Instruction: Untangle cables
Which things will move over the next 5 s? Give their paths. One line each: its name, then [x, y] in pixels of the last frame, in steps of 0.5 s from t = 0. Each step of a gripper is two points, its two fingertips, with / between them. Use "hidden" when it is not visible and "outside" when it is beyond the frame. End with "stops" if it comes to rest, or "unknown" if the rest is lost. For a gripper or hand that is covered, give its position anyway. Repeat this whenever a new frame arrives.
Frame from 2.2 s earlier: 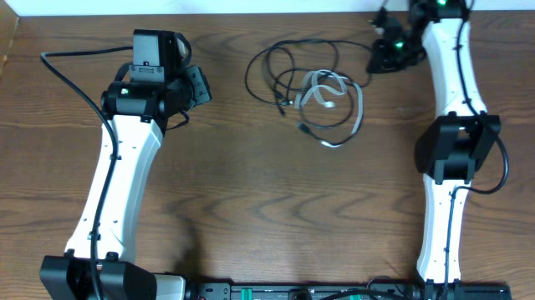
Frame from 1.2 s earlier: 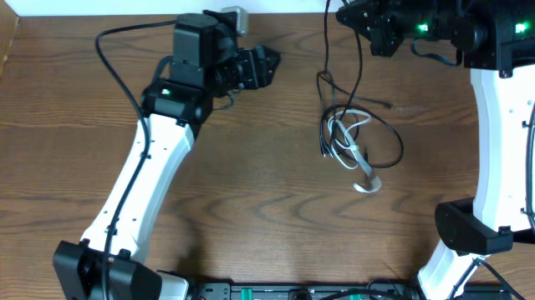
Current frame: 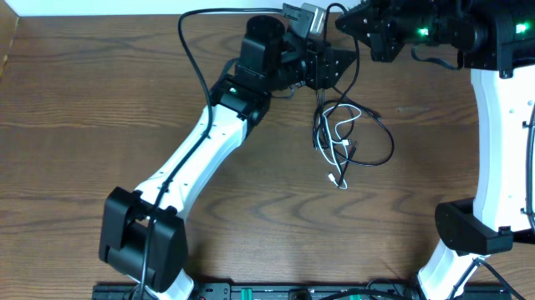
long black cable: [344, 108] [308, 100] [259, 90] [229, 93] [238, 93] [239, 93] [259, 68] [284, 62] [312, 69] [324, 78] [278, 84]
short black cable: [345, 136] [313, 125] [270, 110] [247, 111] [252, 108] [255, 110] [270, 93] [299, 86] [337, 84] [367, 84] [363, 82]
white cable: [338, 140] [312, 128] [276, 111] [249, 107] [259, 102] [262, 105] [271, 98] [297, 94] [334, 91] [363, 91] [358, 93]
robot's left gripper: [331, 44]/[354, 54] [300, 27]/[301, 27] [238, 5]/[239, 5] outside [237, 6]/[238, 6] [246, 11]/[248, 11] [235, 18]/[236, 18] [142, 13]/[143, 12] [96, 23]/[98, 22] [11, 46]/[12, 45] [77, 50]/[79, 49]
robot's right gripper: [338, 24]/[338, 24] [345, 24]/[345, 24] [449, 8]/[449, 8] [401, 28]/[416, 25] [308, 57]/[319, 32] [258, 65]/[264, 39] [280, 35]/[280, 35] [385, 47]/[385, 47] [416, 69]/[416, 69] [439, 84]/[439, 84] [376, 68]/[376, 68]

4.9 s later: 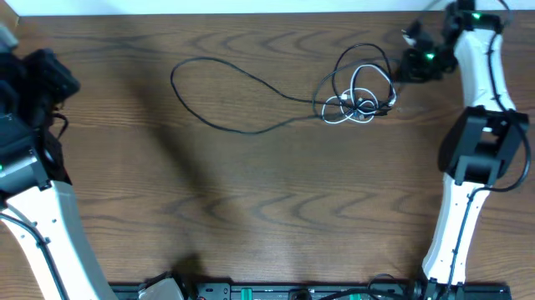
long black cable: [280, 90] [272, 60] [288, 83] [296, 81] [299, 85] [285, 80] [248, 86] [226, 106] [225, 129] [221, 135] [226, 132]
short black cable: [366, 88] [353, 60] [322, 108] [346, 92] [330, 105] [305, 105] [253, 114] [237, 126] [255, 137] [251, 142] [262, 130]
white cable: [359, 100] [352, 65] [314, 106] [337, 97] [323, 106] [301, 103] [249, 108] [231, 120] [249, 132] [247, 136] [258, 126]
robot's left gripper: [54, 53]/[55, 52] [164, 42]/[168, 42] [211, 45]/[236, 46] [281, 40]/[303, 53] [301, 38]/[313, 45] [247, 14]/[250, 14] [177, 10]/[180, 10] [182, 10]/[184, 10] outside outside outside
robot's right gripper: [390, 78]/[390, 78] [342, 3]/[342, 3] outside [332, 6]/[332, 6] [329, 15]/[329, 15] [343, 21]/[343, 21] [390, 24]/[390, 24] [355, 45]/[373, 38] [312, 66]/[332, 53] [290, 93]/[302, 80] [264, 139]/[270, 127]

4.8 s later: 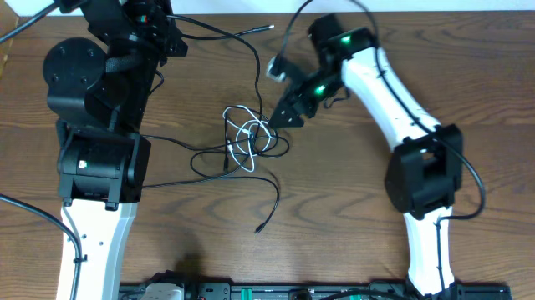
long black cable: [221, 138] [235, 118] [250, 98] [269, 89] [290, 85] [306, 86] [307, 101] [312, 113] [317, 122] stops
short black cable: [250, 140] [287, 109] [324, 77] [336, 65] [336, 62] [334, 63] [325, 73] [322, 92] [321, 112] [321, 120] [321, 120]
white cable: [247, 135] [281, 107] [316, 79] [328, 70] [329, 72] [327, 74] [320, 77] [318, 95] [320, 114] [322, 119] [322, 119]
robot's left gripper: outside outside outside [62, 40]/[65, 38] [149, 62]/[177, 52] [163, 73]/[202, 64] [188, 84]/[225, 89] [198, 108]/[235, 108] [196, 138]/[237, 138] stops
robot's right gripper: [270, 127]/[278, 110] [265, 141]/[265, 141] [328, 81]/[328, 81] [366, 23]/[366, 23] [360, 26]/[360, 26] [349, 32]/[349, 32] [327, 46]/[327, 46] [320, 54]/[330, 49] [297, 82]/[313, 69] [273, 133]/[276, 99] [253, 108]/[254, 100]

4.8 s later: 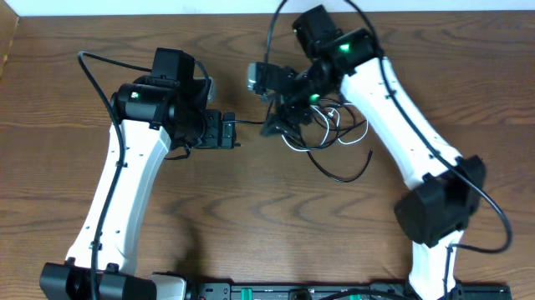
long black cable: [318, 125] [320, 118] [322, 110] [324, 103] [324, 98] [324, 98] [323, 100] [314, 108] [307, 108] [304, 109] [301, 110]
white cable: [322, 119] [322, 119] [322, 119] [322, 119] [322, 119] [322, 119] [322, 119] [319, 118] [316, 118] [313, 120] [311, 122]
robot's left gripper: [193, 137]/[235, 137] [193, 137]/[235, 138] [201, 118]/[242, 119] [252, 105]/[290, 109] [293, 100]/[323, 100] [302, 88]/[320, 88] [311, 88]/[312, 88] [287, 46]/[289, 46] [267, 20]/[269, 20] [257, 10]/[259, 10] [248, 8]/[250, 8]
robot's right gripper: [261, 131]/[261, 101] [252, 88]/[252, 88] [300, 60]/[316, 53] [327, 45]/[365, 45] [351, 53]/[390, 57] [347, 67]/[385, 69] [347, 69]/[385, 71] [344, 68]/[381, 69] [323, 75]/[353, 68] [310, 82]/[337, 73] [301, 86]/[328, 80]

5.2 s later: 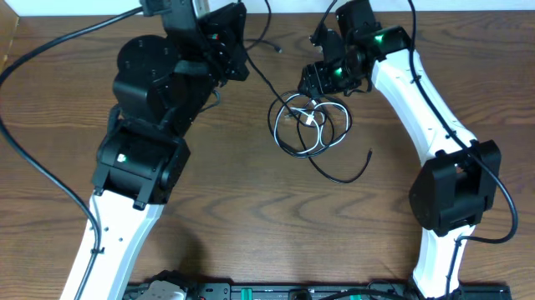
long black cable: [299, 110] [295, 107] [266, 96] [206, 110] [194, 117] [202, 118] [237, 123] [246, 132] [251, 139] stops
short black cable: [311, 125] [311, 125] [317, 122] [337, 122] [344, 120] stops
white cable: [310, 123] [310, 122] [313, 115] [332, 114] [346, 112] [344, 113] stops
robot's left gripper: [238, 6]/[240, 6] [234, 7]/[236, 7] outside outside outside outside [150, 76]/[151, 75] [223, 113]/[254, 104] [256, 101]/[286, 100] [301, 115]/[323, 116] [311, 128]/[324, 127]
robot's right gripper: [300, 91]/[322, 86] [302, 115]/[316, 110] [352, 104]/[352, 104] [381, 102]/[381, 102] [399, 100]/[400, 100] [363, 79]/[392, 79] [329, 83]/[357, 78] [338, 86]/[366, 82] [343, 85]/[372, 81] stops

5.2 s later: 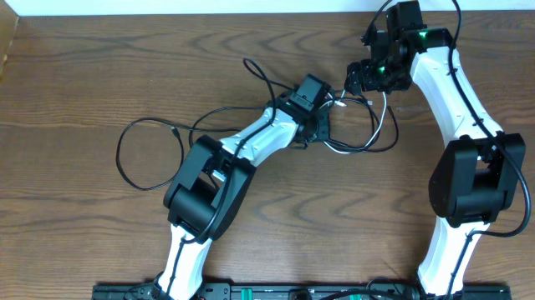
long black cable: [251, 139] [251, 139] [251, 139] [251, 139] [251, 139] [251, 139] [252, 135] [255, 128] [258, 126] [279, 108] [301, 102]
short black cable: [344, 120] [344, 123] [344, 123] [344, 123] [344, 123] [344, 123] [346, 111] [348, 89] [347, 80] [384, 52] [429, 44]
white cable: [342, 115] [344, 117] [344, 117] [344, 117] [344, 117] [344, 117] [343, 103] [345, 81] [354, 80] [391, 61] [436, 50]
robot's left gripper: [316, 133]/[325, 132] [317, 132]/[318, 132] [320, 103]/[322, 103] [294, 77]/[295, 77] [287, 77]/[288, 77] [286, 80]/[288, 80] [286, 80]/[288, 80] [279, 81]/[295, 80] [276, 92]/[302, 91] [275, 96]/[303, 95] [271, 95]/[299, 95]
robot's right gripper: [347, 87]/[377, 84] [346, 87]/[377, 84] [347, 85]/[376, 82] [340, 88]/[368, 81] [320, 97]/[339, 85] [323, 97]/[330, 92] [327, 75]/[327, 75] outside outside outside outside

